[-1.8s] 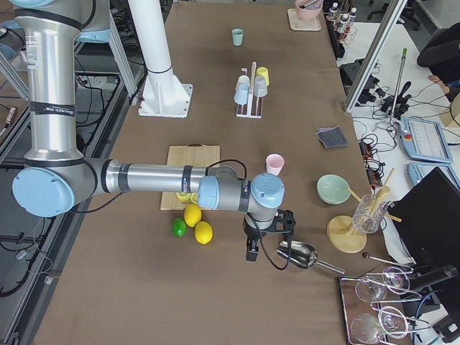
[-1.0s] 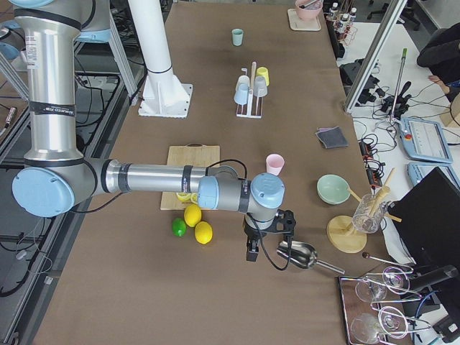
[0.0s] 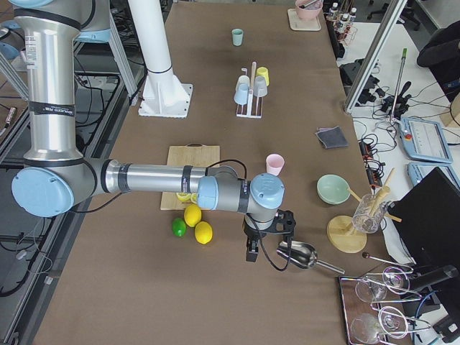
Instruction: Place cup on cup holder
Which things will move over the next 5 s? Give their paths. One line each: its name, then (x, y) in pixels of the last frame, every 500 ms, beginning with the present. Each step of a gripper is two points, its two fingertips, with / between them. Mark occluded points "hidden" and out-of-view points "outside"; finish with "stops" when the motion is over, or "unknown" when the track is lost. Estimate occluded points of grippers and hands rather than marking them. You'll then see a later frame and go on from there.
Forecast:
robot's left gripper: outside outside outside outside outside (254, 0)/(254, 8) (259, 9)/(258, 17) (260, 21)/(257, 29) (257, 27)/(254, 34) (254, 28)/(250, 36) (252, 30)/(248, 37)
robot's right gripper: (252, 231)/(250, 256) (252, 231)/(250, 256) (251, 230)/(249, 256) (254, 227)/(252, 252) (264, 219)/(264, 244) (280, 196)/(281, 218) (300, 176)/(303, 196) (312, 158)/(315, 177) (316, 145)/(319, 163) (314, 146)/(318, 164) (304, 145)/(309, 162)

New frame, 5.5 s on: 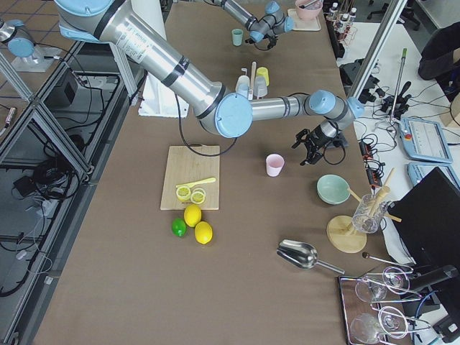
robot's left gripper: (251, 33)/(245, 40) (250, 32)/(244, 39) (248, 33)/(241, 39) (246, 32)/(240, 39) (245, 32)/(238, 39) (243, 33)/(237, 39) (242, 33)/(236, 39) (241, 33)/(234, 39) (239, 33)/(233, 39) (239, 33)/(232, 39) (235, 31)/(229, 37)
robot's right gripper: (293, 148)/(301, 164) (289, 153)/(298, 169) (289, 149)/(297, 164) (283, 151)/(291, 166) (280, 155)/(289, 169) (278, 157)/(288, 171) (275, 159)/(285, 174) (272, 160)/(282, 174) stops

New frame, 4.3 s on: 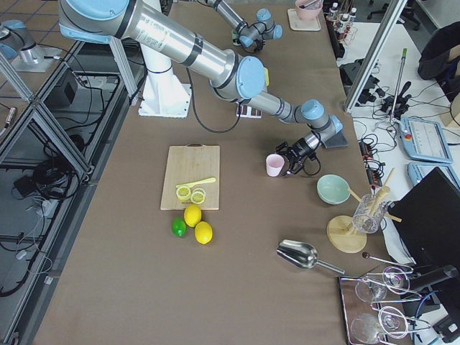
pink cup: (275, 165) (275, 165) (275, 165) (275, 165) (275, 165) (275, 165) (275, 165) (277, 162) (279, 157) (287, 150) (309, 134)
mint green cup: (237, 37) (237, 37) (237, 37) (237, 37) (241, 36) (246, 35) (251, 33) (253, 33) (255, 33) (254, 33) (245, 37)
robot's left gripper: (239, 33)/(233, 39) (237, 32)/(231, 38) (235, 31)/(229, 36) (233, 31)/(228, 35) (239, 26)/(234, 31) (243, 27)/(239, 33) (250, 33)/(247, 38) (257, 32)/(253, 35) (264, 32)/(258, 35) (260, 36)/(253, 40) (250, 40)/(243, 45)
robot's right gripper: (271, 160)/(281, 174) (271, 160)/(281, 175) (270, 160)/(280, 174) (269, 161)/(279, 175) (268, 161)/(278, 175) (267, 162)/(277, 176) (266, 162)/(276, 176) (266, 163)/(276, 176) (268, 163)/(276, 173) (276, 152)/(284, 162) (302, 134)/(311, 144)

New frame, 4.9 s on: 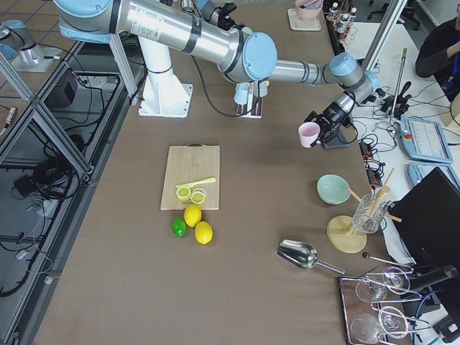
pink cup: (309, 134) (308, 133) (306, 132) (296, 138) (296, 136) (300, 130) (301, 120) (302, 110) (295, 97) (289, 85) (283, 77)
mint green cup: (245, 36) (245, 43) (244, 50) (246, 55) (247, 58) (247, 62) (245, 68) (243, 74) stops
robot's left gripper: (252, 39)/(245, 44) (248, 48)/(242, 54) (251, 51)/(244, 58) (253, 54)/(247, 61) (253, 59)/(248, 65) (253, 61)/(248, 68) (253, 62)/(248, 68) (253, 59)/(246, 68) (254, 56)/(247, 65) (258, 36)/(249, 44) (274, 30)/(266, 38)
robot's right gripper: (299, 137)/(308, 147) (313, 124)/(323, 134) (304, 131)/(314, 141) (291, 139)/(301, 149) (291, 138)/(302, 148) (300, 125)/(311, 133) (302, 110)/(314, 117) (299, 104)/(311, 110) (291, 91)/(302, 99) (286, 75)/(297, 84) (279, 68)/(291, 76)

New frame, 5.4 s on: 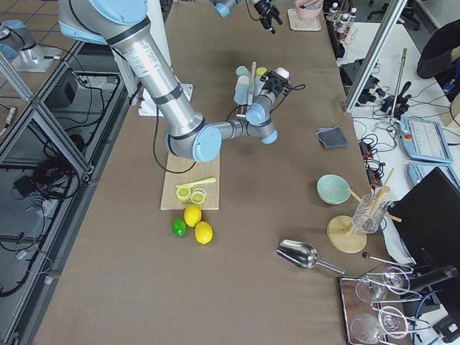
pink cup: (280, 78) (279, 77) (274, 77) (270, 77) (267, 77) (270, 79) (268, 79) (266, 80) (265, 81) stops
robot's left gripper: (281, 24)/(274, 32) (277, 11)/(275, 19) outside/(270, 1) outside outside outside stops
robot's right gripper: (277, 70)/(288, 77) (277, 70)/(289, 76) (271, 70)/(283, 76) (265, 69)/(277, 75) (264, 70)/(276, 75) (267, 72)/(279, 77) (265, 72)/(277, 77) (263, 72)/(274, 78) stops

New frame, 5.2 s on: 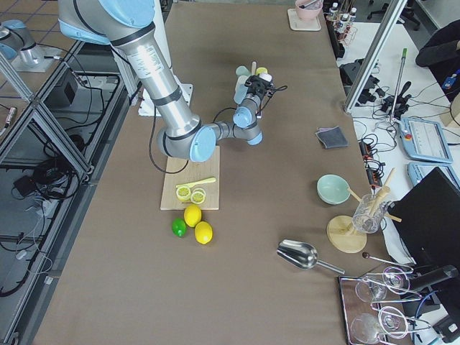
pink cup: (263, 83) (262, 87) (261, 92) stops
robot's right gripper: (260, 75)/(271, 80) (259, 74)/(271, 80) (256, 74)/(272, 82) (260, 72)/(276, 79) (283, 66)/(300, 73) (309, 79)/(324, 89) (315, 105)/(326, 118) (303, 129)/(310, 143) (292, 157)/(295, 174) (271, 186)/(272, 209) (242, 220)/(239, 246)

